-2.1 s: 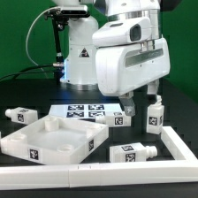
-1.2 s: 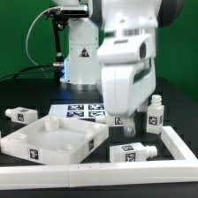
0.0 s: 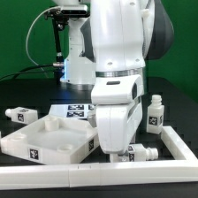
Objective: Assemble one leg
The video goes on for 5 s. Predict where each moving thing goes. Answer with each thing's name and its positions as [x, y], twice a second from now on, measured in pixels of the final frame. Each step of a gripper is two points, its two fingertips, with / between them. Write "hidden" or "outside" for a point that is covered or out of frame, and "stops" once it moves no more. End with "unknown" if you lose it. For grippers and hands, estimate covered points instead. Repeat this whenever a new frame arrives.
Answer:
white tagged table leg: [133, 154] [126, 114] [126, 100] [126, 86] [131, 92] [136, 100] [137, 109] [136, 112] stops
gripper: [125, 163]/[130, 153] [121, 117]/[124, 114] [118, 104]/[121, 101] [121, 88]/[125, 86] [123, 92]/[128, 90] [133, 101]/[139, 98] [133, 112]/[139, 109] [128, 109]/[139, 103] [128, 90]/[143, 83] [144, 90]/[161, 84] [151, 106]/[167, 98]

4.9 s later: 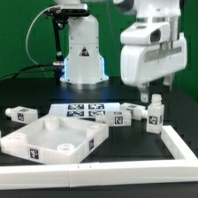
white tagged table leg: [155, 115] [155, 115] [155, 115] [158, 110] [160, 94] [157, 94] [161, 103] stops
gripper: [149, 100]/[165, 93] [154, 115]/[170, 107] [151, 115]/[166, 107] [156, 112]/[162, 109] [158, 90]/[165, 87] [155, 90]/[163, 88] [159, 101]/[166, 98] [158, 101]/[168, 97] [128, 72]/[145, 67] [121, 76]/[138, 71] [96, 80]/[114, 71]

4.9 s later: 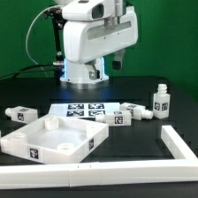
white square tabletop: [56, 139] [56, 139] [56, 139] [56, 139] [56, 139] [56, 139] [56, 139] [56, 138] [89, 145] [101, 146] [128, 147]
gripper: [97, 78]/[115, 70] [94, 81]/[113, 73] [66, 96]/[96, 89] [58, 99]/[88, 96] [40, 108]/[67, 109] [20, 120]/[44, 123] [13, 132]/[35, 135] [23, 134]/[26, 134] [43, 145]/[45, 145] [57, 147]/[60, 147] [90, 153]/[93, 153]

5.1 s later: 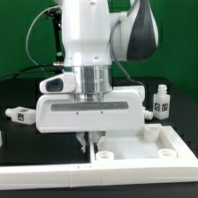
gripper: [90, 153]/[93, 153] [78, 153]/[105, 152] [74, 154]/[108, 152] [68, 116]/[99, 111] [63, 114]/[90, 108] [47, 101]/[69, 96] [48, 105]/[70, 99] [48, 109]/[69, 102] [29, 111]/[50, 103] [28, 115]/[48, 106] [18, 113]/[40, 106]

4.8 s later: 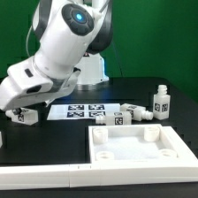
white tagged table leg: [22, 115] [22, 115] [22, 115] [24, 115] [30, 97] [44, 85] [59, 76] [82, 73] [101, 75] [119, 91] [128, 91]
gripper: [18, 112]/[39, 106] [15, 113]/[36, 107] [15, 116]/[37, 110] [19, 115]/[33, 111] [27, 94]/[37, 92] [27, 91]/[37, 89] [58, 65]/[72, 63] [67, 72]/[81, 71] [91, 67]/[107, 66] [107, 80]/[123, 79] [119, 82]/[136, 81]

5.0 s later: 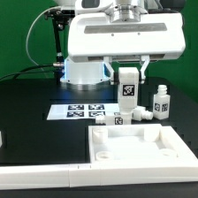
white square tabletop: [135, 147] [135, 147] [135, 147] [134, 147] [133, 147] [133, 147] [133, 147] [130, 146] [126, 146] stops
white tagged table leg: [128, 91] [158, 109] [169, 122] [169, 129] [169, 131] [169, 132] [169, 132] [164, 132] [157, 132] [158, 134] [159, 135]
gripper: [119, 82]/[136, 81] [153, 102]/[169, 101] [158, 109]/[175, 109] [160, 118]/[177, 118] [161, 124]/[176, 123] [156, 126]/[180, 125] [157, 125]/[195, 121] [140, 124]/[175, 123] [149, 123]/[166, 125] [152, 125]/[167, 128] [153, 129]/[163, 133]

